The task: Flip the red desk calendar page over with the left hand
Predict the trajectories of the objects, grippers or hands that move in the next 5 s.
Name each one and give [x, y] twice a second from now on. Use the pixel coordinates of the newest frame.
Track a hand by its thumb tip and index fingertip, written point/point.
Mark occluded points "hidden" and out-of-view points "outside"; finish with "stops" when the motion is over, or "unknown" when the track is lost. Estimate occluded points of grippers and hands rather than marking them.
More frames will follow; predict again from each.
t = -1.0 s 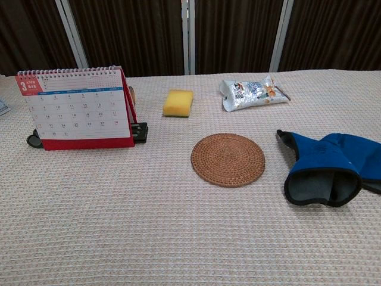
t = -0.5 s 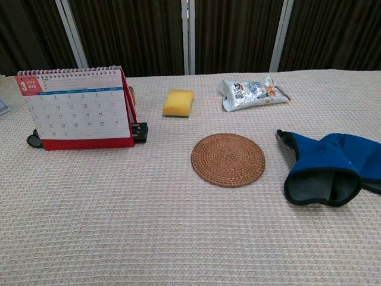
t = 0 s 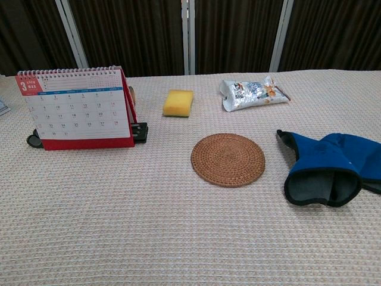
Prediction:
March calendar page: [76, 105] [76, 105] [76, 105] [77, 104] [77, 97] [73, 75] [68, 43] [71, 34] [83, 53] [85, 77] [85, 77]
left robot hand: outside outside [0, 170]/[23, 130] [0, 171]/[35, 129] [10, 165]/[57, 120] [25, 134]/[63, 87] [25, 81]/[40, 27] [30, 102]/[40, 34] [31, 114]/[48, 58] [27, 111]/[41, 51] [7, 99]/[15, 25]

